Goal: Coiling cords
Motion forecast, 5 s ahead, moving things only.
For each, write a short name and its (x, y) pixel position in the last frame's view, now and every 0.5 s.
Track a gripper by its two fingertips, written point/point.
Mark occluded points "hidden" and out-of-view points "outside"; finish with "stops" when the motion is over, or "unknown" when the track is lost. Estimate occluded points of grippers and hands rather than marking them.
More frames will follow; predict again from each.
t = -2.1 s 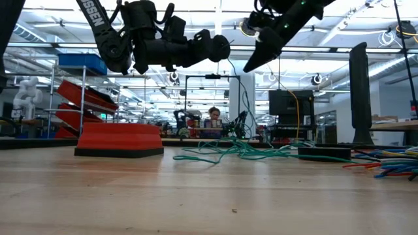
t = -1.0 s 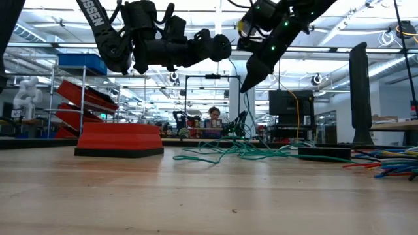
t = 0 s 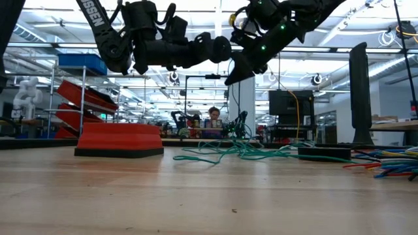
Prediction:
black spool: (219, 50) (221, 52) (222, 50) (224, 48) (224, 44) (221, 39) (221, 39) (221, 37) stops
robot's left gripper: (212, 55)/(212, 55) (213, 56)/(213, 56) (216, 55)/(216, 55) (217, 52)/(217, 52) (216, 50)/(216, 50) (214, 46)/(214, 46) (213, 49)/(213, 49) (213, 46)/(213, 46) (211, 46)/(211, 46) (218, 44)/(218, 44) (212, 48)/(212, 48)
robot's right gripper: (226, 84)/(226, 84) (220, 81)/(220, 81) (232, 83)/(232, 83) (245, 93)/(245, 93) (243, 92)/(243, 92) (226, 91)/(226, 91) (220, 88)/(220, 88) (223, 86)/(226, 88) (235, 66)/(238, 69) (257, 39)/(257, 42) (233, 20)/(231, 24)

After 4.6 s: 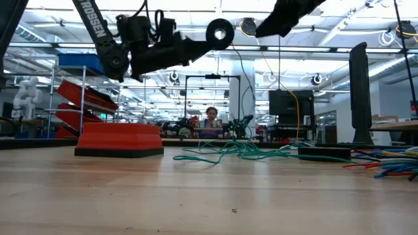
black spool: (220, 35) (217, 37) (214, 39) (215, 39) (216, 39) (217, 35) (219, 38) (220, 40) (219, 35) (216, 31) (214, 27)
robot's left gripper: (216, 44)/(216, 44) (212, 48)/(212, 48) (212, 48)/(212, 48) (212, 49)/(212, 49) (213, 48)/(213, 48) (215, 44)/(215, 44) (217, 45)/(217, 45) (213, 60)/(214, 58) (212, 60)/(212, 57) (213, 70)/(213, 67) (227, 74)/(227, 70)
robot's right gripper: (256, 32)/(255, 36) (228, 21)/(227, 25) (222, 26)/(221, 29) (224, 18)/(224, 20) (221, 26)/(221, 28) (221, 28)/(221, 28) (222, 28)/(222, 28) (222, 31)/(222, 31) (222, 32)/(222, 32) (219, 25)/(219, 25) (218, 20)/(218, 20)

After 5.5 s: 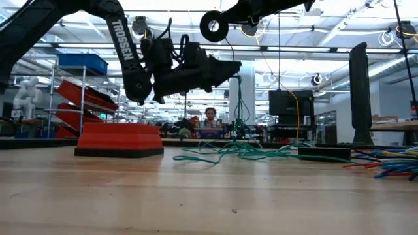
black spool: (214, 26) (216, 30) (225, 48) (244, 72) (246, 78) (237, 74) (228, 69) (228, 54) (231, 38) (234, 22) (239, 11)
robot's left gripper: (240, 68)/(242, 64) (236, 81)/(237, 79) (229, 87)/(229, 87) (229, 78)/(229, 78) (234, 72)/(234, 72) (237, 72)/(237, 72) (238, 64)/(239, 64) (238, 74)/(238, 73) (231, 85)/(236, 84) (231, 94)/(235, 93) (234, 89)/(237, 87)
robot's right gripper: (218, 20)/(218, 20) (219, 23)/(219, 23) (228, 43)/(228, 43) (245, 63)/(245, 63) (245, 70)/(245, 70) (237, 70)/(237, 70) (227, 63)/(227, 63) (224, 52)/(224, 52) (227, 36)/(227, 36) (240, 15)/(240, 15) (248, 7)/(248, 7)

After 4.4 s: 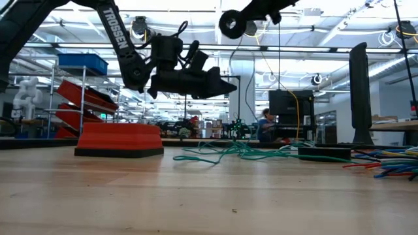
black spool: (233, 24) (238, 14) (241, 7) (241, 5) (240, 4) (240, 2) (240, 1) hidden hidden hidden hidden
robot's left gripper: (232, 90)/(237, 88) (230, 98)/(234, 97) (238, 81)/(241, 78) (259, 75)/(259, 70) (259, 74)/(255, 67) (266, 79)/(264, 71) (263, 101)/(263, 100) (257, 132)/(257, 132) (250, 148)/(250, 148) (249, 110)/(248, 102) (208, 117)/(208, 111)
robot's right gripper: (237, 18)/(237, 18) (249, 6)/(249, 6) outside outside outside outside outside outside outside outside outside

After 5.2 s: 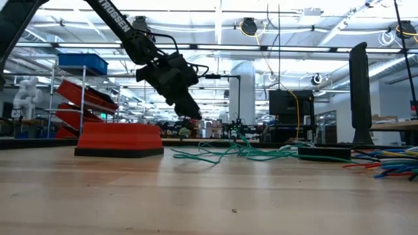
robot's left gripper: (201, 118)/(198, 109) (250, 42)/(252, 34) (259, 28)/(263, 17) (247, 57)/(251, 47) (244, 47)/(244, 35) (252, 46)/(251, 34) (255, 48)/(255, 42) (247, 61)/(247, 60) (244, 59)/(244, 58) (252, 49)/(251, 41) (257, 46)/(256, 38)
robot's right gripper: outside outside outside outside outside outside outside outside (248, 2)/(248, 2) outside outside

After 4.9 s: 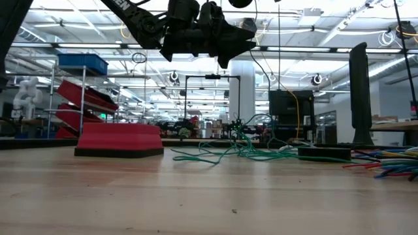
black spool: (240, 1) (240, 1) (241, 1) (242, 1) (242, 7) (243, 36) (243, 64) (235, 67) (225, 62) (214, 58) (210, 36)
robot's left gripper: (255, 44)/(254, 36) (259, 54)/(259, 47) (256, 55)/(255, 48) (256, 55)/(256, 55) (250, 69)/(250, 68) (227, 67)/(227, 67) (216, 77)/(216, 77) (217, 71)/(217, 71) (224, 61)/(224, 61) (228, 61)/(228, 61) (233, 37)/(233, 37)
robot's right gripper: outside outside outside outside outside (243, 36)/(243, 36) (242, 57)/(242, 57) (235, 76)/(235, 76) (223, 60)/(223, 60) (216, 57)/(216, 57) (221, 32)/(221, 32)

